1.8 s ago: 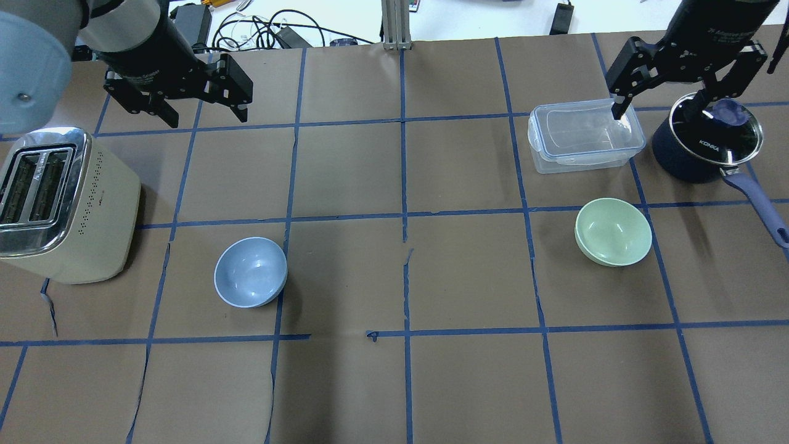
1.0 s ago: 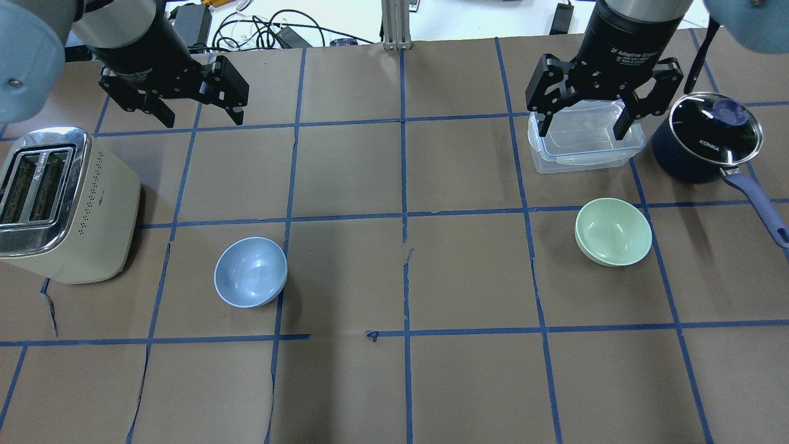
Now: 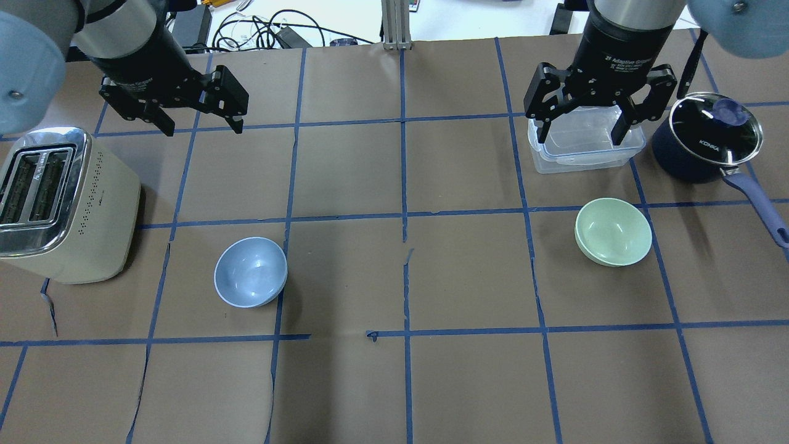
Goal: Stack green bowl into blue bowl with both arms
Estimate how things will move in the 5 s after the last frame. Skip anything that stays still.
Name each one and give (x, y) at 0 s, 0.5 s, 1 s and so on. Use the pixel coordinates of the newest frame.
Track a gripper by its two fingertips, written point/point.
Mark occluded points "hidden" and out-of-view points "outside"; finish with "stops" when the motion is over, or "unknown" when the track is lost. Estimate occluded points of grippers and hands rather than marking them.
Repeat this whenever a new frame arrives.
blue bowl: (250, 271) (250, 271) (250, 271) (250, 271) (250, 271) (260, 263) (307, 241) (368, 213) (394, 204) (402, 202) (402, 202)
robot's left gripper: (171, 132)/(236, 130) (171, 148)/(234, 148) (164, 208)/(217, 210) (191, 257)/(237, 258) (206, 269)/(241, 271) (230, 268)/(232, 268) (261, 239)/(263, 238) (337, 225)/(339, 225) (364, 214)/(370, 212) (368, 211)/(381, 207) (282, 173)/(327, 164)
robot's right gripper: (542, 139)/(610, 141) (540, 138)/(607, 141) (541, 135)/(609, 138) (543, 135)/(612, 138) (567, 141)/(637, 147) (659, 139)/(726, 152) (658, 171)/(716, 181) (632, 207)/(684, 217) (624, 224)/(673, 235) (625, 232)/(662, 240) (641, 238)/(644, 239)

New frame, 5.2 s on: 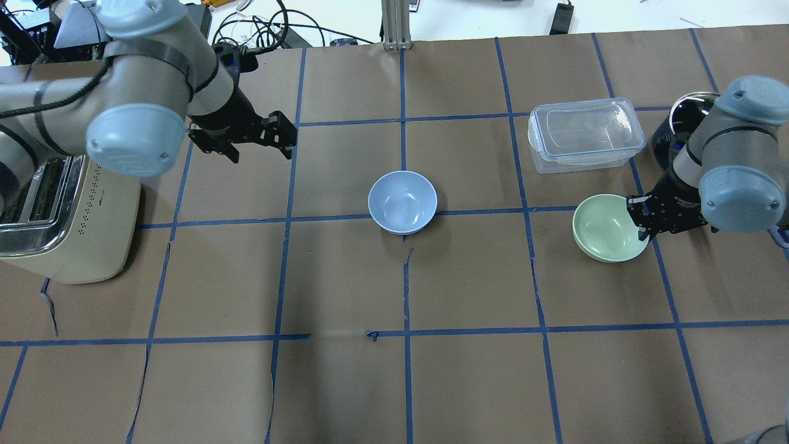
green bowl: (610, 228) (599, 191) (543, 169) (473, 174) (430, 183) (411, 190) (404, 190) (402, 199) stops
robot's left gripper: (243, 160)/(292, 156) (188, 139)/(248, 140) (184, 142)/(247, 139) stops
robot's right gripper: (641, 236)/(644, 237) (632, 201)/(635, 202) (577, 182)/(580, 182) (508, 188)/(510, 188) (460, 197)/(462, 198) (444, 203)/(446, 204) (436, 202)/(438, 203) (430, 198)/(437, 201) (442, 159)/(485, 176) (509, 151)/(561, 165) (565, 165)/(630, 171)

